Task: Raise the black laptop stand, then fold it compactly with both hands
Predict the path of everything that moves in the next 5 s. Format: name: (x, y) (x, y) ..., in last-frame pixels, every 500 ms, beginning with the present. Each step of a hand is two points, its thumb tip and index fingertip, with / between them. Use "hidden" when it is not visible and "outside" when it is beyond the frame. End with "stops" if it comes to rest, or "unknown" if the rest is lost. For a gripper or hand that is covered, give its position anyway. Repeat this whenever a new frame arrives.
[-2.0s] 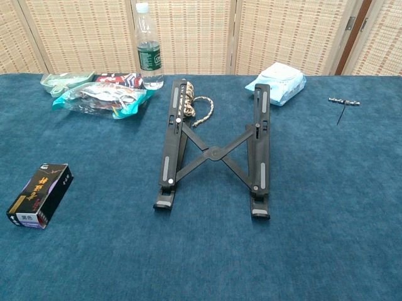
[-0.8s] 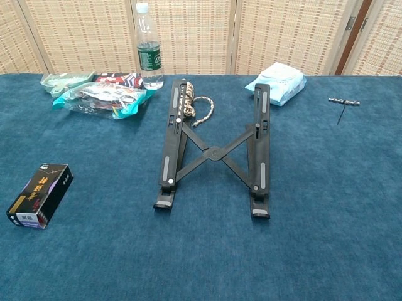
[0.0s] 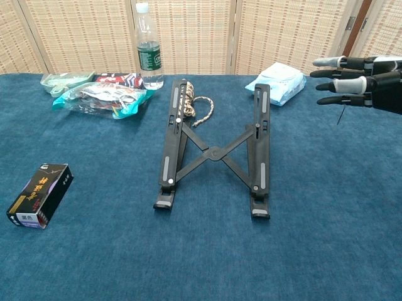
black folding laptop stand: (214, 151) (214, 151) (213, 150) (210, 146) (211, 143) (211, 150) (212, 153) (211, 151) (212, 152) (215, 151) (217, 151)
right robot hand: (329, 87)/(313, 63) (296, 85)/(286, 71) (268, 82)/(261, 71) (264, 72)/(252, 65) (285, 69)/(251, 56) (315, 83)/(258, 59) (322, 96)/(261, 65) (304, 97)/(256, 67) (291, 119)/(250, 92) (295, 134)/(254, 109) (299, 131)/(259, 108)

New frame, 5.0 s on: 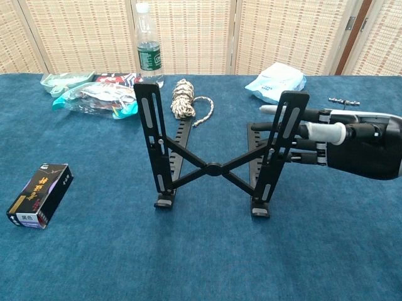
left robot hand: outside outside (0, 160)/(24, 90) (58, 180)/(112, 111) (104, 196)/(155, 142) (111, 209)/(155, 159) (116, 223)/(155, 171) (114, 212)/(151, 162) (73, 178)/(114, 128) (14, 168)/(57, 113) (1, 170)/(46, 114)
right robot hand: (299, 131)/(259, 108) (311, 124)/(269, 103) (351, 53)/(300, 32) (393, 0)/(333, 0) (399, 0)/(339, 0) (401, 0)/(349, 0) (401, 0)/(352, 0) (401, 0)/(349, 0) (374, 68)/(322, 21) (316, 110)/(274, 53) (268, 112)/(244, 60)

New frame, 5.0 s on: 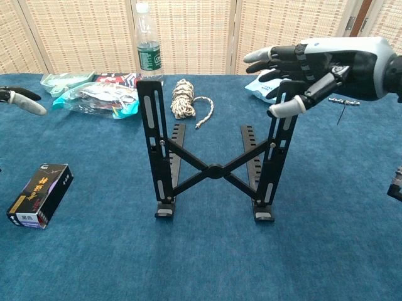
black folding laptop stand: (216, 152) (214, 160) (214, 169) (214, 169) (214, 169) (214, 169) (214, 169) (213, 168) (210, 167) (207, 165) (205, 166)
left robot hand: (1, 170)/(46, 114) (13, 157)/(57, 105) (65, 156)/(104, 114) (106, 158)/(139, 113) (131, 157)/(159, 111) (146, 161)/(171, 116) (152, 164)/(175, 119) (158, 165)/(179, 122) (163, 166)/(183, 123) (166, 166)/(187, 125) (170, 168)/(192, 129)
right robot hand: (268, 112)/(244, 60) (266, 65)/(258, 0) (315, 125)/(263, 50) (317, 163)/(260, 94) (299, 179)/(249, 116) (284, 185)/(237, 125) (274, 188)/(228, 129) (268, 186)/(223, 128) (261, 183)/(216, 124) (252, 179)/(207, 119) (244, 175)/(200, 114)

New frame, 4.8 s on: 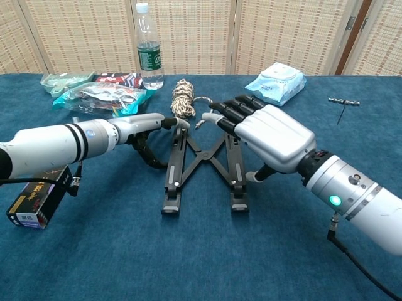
black folding laptop stand: (205, 164) (205, 170) (203, 175) (203, 176) (203, 176) (203, 176) (203, 176) (199, 175) (195, 172) (197, 171) (193, 170)
left robot hand: (169, 166)/(189, 127) (173, 172)/(195, 131) (166, 170)/(191, 124) (132, 145)/(157, 93) (109, 138)/(132, 83) (96, 137)/(117, 82) (92, 135)/(111, 82) (90, 134)/(109, 80) (91, 137)/(110, 83) stops
right robot hand: (246, 177)/(202, 116) (241, 172)/(196, 111) (239, 174)/(195, 112) (261, 175)/(197, 127) (259, 185)/(187, 151) (249, 194)/(175, 170) (239, 198)/(166, 177) (231, 198)/(158, 177) (219, 191)/(168, 179) (216, 188)/(177, 179) (214, 179)/(157, 157)

